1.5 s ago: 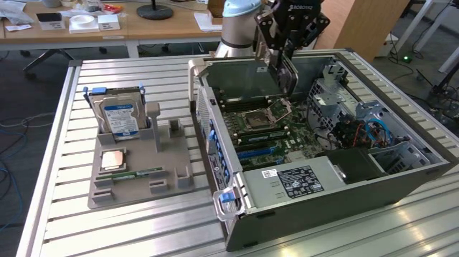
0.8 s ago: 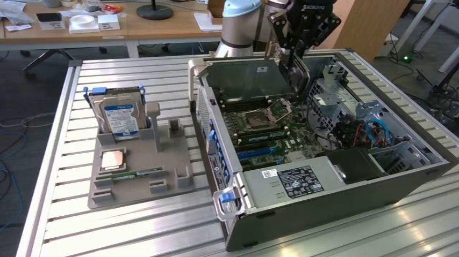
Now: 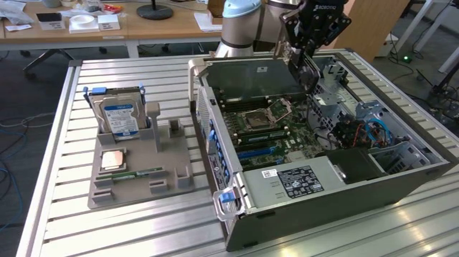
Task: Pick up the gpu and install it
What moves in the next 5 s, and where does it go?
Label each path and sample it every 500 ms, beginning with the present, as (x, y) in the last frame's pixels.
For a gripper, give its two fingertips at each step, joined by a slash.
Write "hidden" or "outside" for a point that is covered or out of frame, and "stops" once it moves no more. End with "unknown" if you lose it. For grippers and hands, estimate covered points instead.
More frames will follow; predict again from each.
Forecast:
graphics card: (300, 66) (305, 65) (310, 65) (313, 65) (315, 65) (315, 65) (316, 65) (318, 65) stops
gripper: (303, 63)/(296, 64) (308, 63)/(301, 63) (314, 62)/(306, 63) (319, 62)/(312, 62) (320, 62)/(313, 62) (320, 62)/(313, 62) (320, 62)/(313, 62) (322, 62)/(315, 62) stops

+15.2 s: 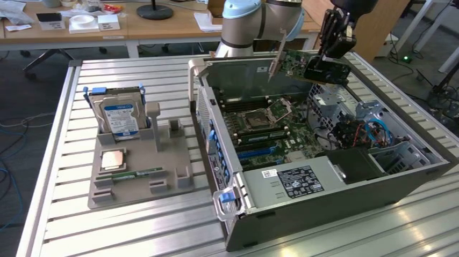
graphics card: (311, 68) (311, 68) (311, 69) (311, 69) (311, 69) (311, 69) (310, 70) (309, 71) (307, 74) (304, 77) (302, 80)
gripper: (319, 65)/(320, 69) (318, 65)/(320, 69) (318, 65)/(320, 69) (318, 65)/(320, 70) (318, 65)/(321, 70) (317, 65)/(321, 70) (317, 65)/(321, 70) (316, 67)/(320, 72) (314, 70)/(318, 74) (311, 73)/(315, 78) (308, 76)/(312, 80)

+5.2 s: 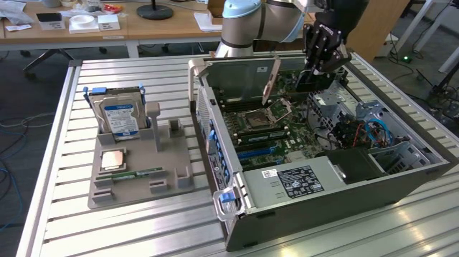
graphics card: (301, 81) (300, 82) (300, 83) (300, 84) (300, 85) (299, 87) (299, 88) (299, 89) (297, 91) (295, 93) (294, 95)
gripper: (307, 77)/(311, 81) (305, 78)/(309, 83) (305, 79)/(308, 84) (306, 80)/(310, 85) (306, 82)/(309, 87) (305, 83)/(309, 88) (305, 84)/(309, 89) (305, 85)/(309, 90) (304, 86)/(308, 91) (302, 89)/(306, 93) (301, 91)/(304, 96)

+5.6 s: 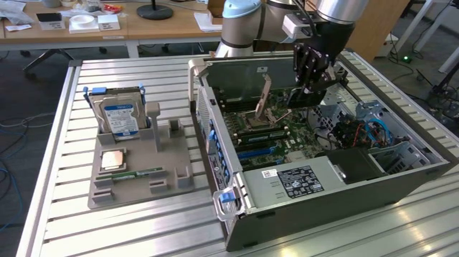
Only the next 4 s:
graphics card: (292, 98) (290, 100) (288, 102) (286, 103) (285, 104) (285, 105) (285, 110) (284, 113) (282, 116)
gripper: (298, 94)/(302, 99) (296, 96)/(300, 101) (294, 98)/(298, 103) (293, 99)/(297, 104) (292, 101)/(295, 106) (292, 101)/(295, 107) (292, 105)/(296, 110) (291, 109)/(294, 114) (289, 110)/(293, 116)

